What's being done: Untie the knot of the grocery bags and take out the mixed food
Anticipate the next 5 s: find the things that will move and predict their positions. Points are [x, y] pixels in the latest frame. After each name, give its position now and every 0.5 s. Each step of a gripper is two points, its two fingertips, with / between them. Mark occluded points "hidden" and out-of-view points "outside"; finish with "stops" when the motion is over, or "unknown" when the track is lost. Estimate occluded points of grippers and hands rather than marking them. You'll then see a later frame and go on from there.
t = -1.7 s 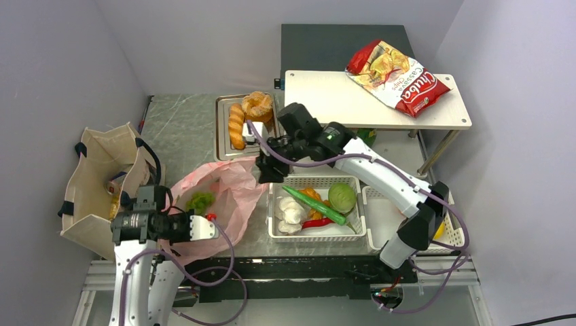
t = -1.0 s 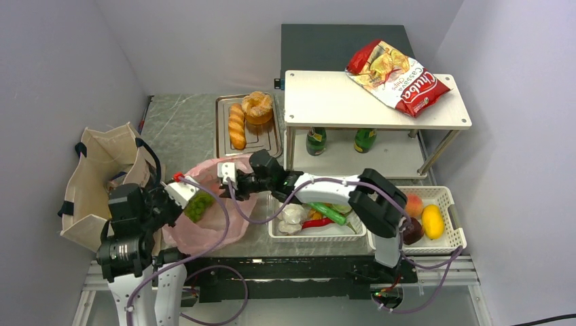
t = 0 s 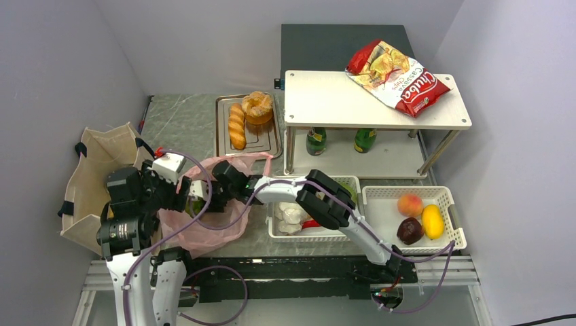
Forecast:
green grape bunch: [196, 205] [199, 210] [212, 194] [261, 174] [338, 187] [382, 211] hidden [383, 213] stops
pink plastic bag: [210, 204] [211, 202] [209, 202] [219, 204] [219, 198] [209, 168] [193, 117] [169, 97] [169, 108] stops
beige canvas tote bag: [111, 190] [111, 190] [111, 190] [111, 190] [111, 190] [111, 190] [111, 190] [111, 190] [111, 190] [131, 189] [158, 187]
robot's left gripper: [166, 179]/[189, 189] [162, 185]/[180, 192] [171, 184]/[171, 184] [186, 180]/[186, 180] [186, 172]/[186, 172] [179, 131]/[179, 131] [152, 46]/[152, 46] [106, 60]/[114, 62] [87, 86]/[125, 93] [126, 177]/[158, 180] [174, 197]/[174, 197]
robot's right gripper: [204, 211]/[202, 197] [209, 202]/[209, 201] [209, 182]/[209, 181] [258, 157]/[259, 156] [351, 180]/[352, 179] [397, 212]/[397, 211] [384, 216]/[397, 190] [356, 200]/[370, 171] [315, 181]/[327, 153] [291, 162]/[303, 134] [286, 159]/[299, 132]

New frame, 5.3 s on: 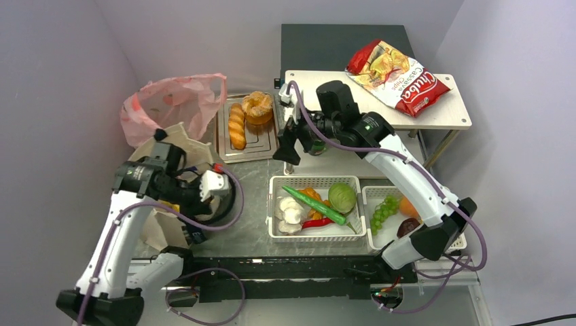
beige canvas tote bag: [177, 186] [185, 187] [189, 191] [202, 206] [197, 203] [192, 198] [189, 193] [186, 190] stops
yellow Lay's chip bag: [177, 200] [201, 193] [206, 196] [218, 206] [215, 208] [213, 207] [212, 190] [210, 162] [209, 142] [201, 140] [191, 138]
orange and pink snack packet: hidden hidden hidden hidden hidden [180, 213] [178, 206] [177, 187] [183, 173] [187, 176] [186, 189]
blue and silver drink can: [192, 172] [207, 174] [209, 175] [220, 181] [227, 187] [229, 188] [218, 192] [208, 194] [207, 190] [207, 190] [210, 186]
robot's left gripper: [213, 212]/[213, 212] [222, 218]/[217, 240] [190, 180]/[198, 194] [194, 213]/[197, 226] [194, 201]/[199, 227] [194, 208]/[195, 225] [183, 182]/[183, 182] [175, 161]/[175, 161] [181, 148]/[181, 148] [183, 153]/[183, 153] [146, 146]/[175, 161]
robot's right gripper: [274, 155]/[285, 131] [233, 157]/[243, 132] [223, 160]/[226, 151] [264, 202]/[265, 191] [250, 193]/[250, 192] [243, 190]/[244, 189] [241, 181]/[242, 180] [227, 176]/[234, 153] [237, 164]/[242, 129] [211, 160]/[212, 145] [206, 144]/[206, 143]

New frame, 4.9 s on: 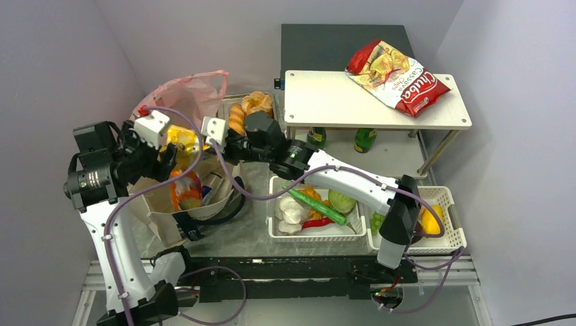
yellow Lay's chip bag: [187, 144] [225, 85] [292, 73] [308, 88] [308, 100] [308, 104] stops
orange and pink snack packet: [185, 188] [191, 196] [192, 198] [192, 198] [192, 197] [190, 191] [188, 162] [194, 129] [203, 119] [245, 82] [314, 45]
robot's left gripper: [150, 147]/[176, 162] [143, 140]/[172, 155] [149, 144]/[176, 157] [163, 169]/[181, 187] [175, 188]/[187, 208] [186, 206]/[186, 206] [175, 162]/[175, 162] [193, 130]/[193, 130] [201, 118]/[201, 118] [180, 117]/[195, 126] [171, 116]/[193, 129]
robot's right gripper: [206, 148]/[206, 147] [232, 89]/[233, 88] [332, 68]/[333, 67] [319, 115]/[337, 89] [314, 144]/[326, 110] [309, 149]/[321, 117] [295, 138]/[308, 107] [241, 145]/[249, 110] [212, 141]/[221, 107] [260, 96]/[260, 94] [344, 31]/[346, 30]

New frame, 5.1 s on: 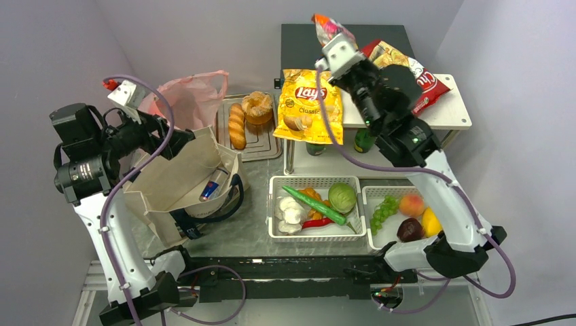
beige canvas tote bag: [184, 186] [184, 186] [186, 189] [187, 193] [187, 197] [190, 197] [199, 193] [197, 192] [195, 189] stops
orange and pink snack packet: [334, 38] [349, 82] stops
blue and silver drink can: [213, 185] [213, 185] [213, 186] [213, 187] [214, 188] [218, 189] hidden [221, 186] hidden hidden [212, 162]
robot's left gripper: [167, 121]/[192, 133] [164, 145]/[184, 164] [189, 205]/[194, 224] [194, 209]/[194, 228] [182, 193]/[191, 213] [198, 192]/[204, 214] [201, 197]/[201, 198] [186, 177]/[188, 180] [210, 175]/[221, 193] [211, 187]/[216, 196] [191, 170]/[199, 184]
robot's right gripper: [349, 50]/[350, 49] [343, 100]/[360, 78] [312, 112]/[335, 78] [224, 167]/[235, 138] [236, 173]/[238, 169] [242, 182]/[243, 180] [243, 179]/[243, 178] [240, 176]/[241, 175] [240, 173]/[241, 172] [242, 171]/[242, 170] [238, 169]/[238, 168]

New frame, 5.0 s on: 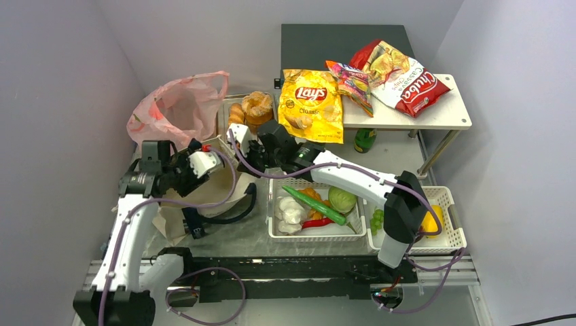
blue and silver drink can: [212, 162] [205, 157] [210, 150] [209, 150] [236, 127] [243, 138] [243, 141] [242, 140] [242, 145] [243, 146] [246, 148]
robot's left gripper: [191, 170]/[198, 183] [184, 155]/[188, 171] [193, 141]/[190, 154] [197, 137]/[193, 150] [175, 100]/[204, 134] [226, 111]/[236, 144] [233, 117]/[241, 149] [236, 127]/[239, 139] [237, 130]/[242, 145] [240, 133]/[244, 150] [244, 135]/[248, 153]
robot's right gripper: [238, 169]/[238, 168] [230, 169]/[237, 142] [216, 161]/[218, 125] [208, 163]/[208, 145] [237, 145]/[243, 127] [237, 154]/[244, 134] [235, 156]/[242, 135] [235, 155]/[241, 134] [232, 153]/[241, 122] [232, 162]/[240, 133] [236, 157]/[240, 142]

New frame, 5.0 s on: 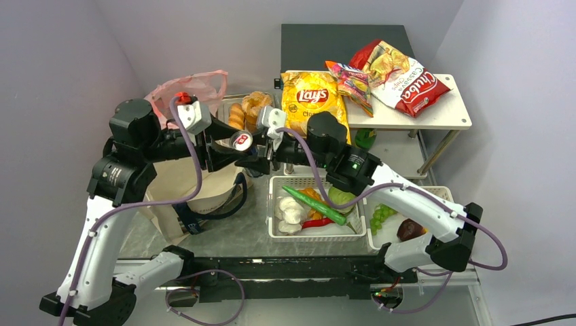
blue and silver drink can: [244, 147] [288, 165] [321, 165] [340, 162] [338, 159] hidden hidden [334, 159] stops
robot's left gripper: [244, 136]/[248, 153] [235, 120]/[246, 156] [228, 114]/[242, 148] [227, 116]/[241, 150] [226, 119]/[241, 153] [223, 120]/[239, 154] [222, 121]/[238, 155] [223, 124]/[238, 157] [223, 125]/[238, 158] [211, 130]/[231, 152] [189, 139]/[213, 148]
robot's right gripper: [236, 157]/[240, 142] [280, 171]/[289, 155] [324, 156]/[340, 150] [334, 151]/[350, 150] [337, 142]/[353, 143] [334, 143]/[349, 143] [332, 142]/[347, 142] [326, 141]/[352, 140] [328, 157]/[354, 152] [318, 178]/[339, 160] [316, 184]/[327, 155]

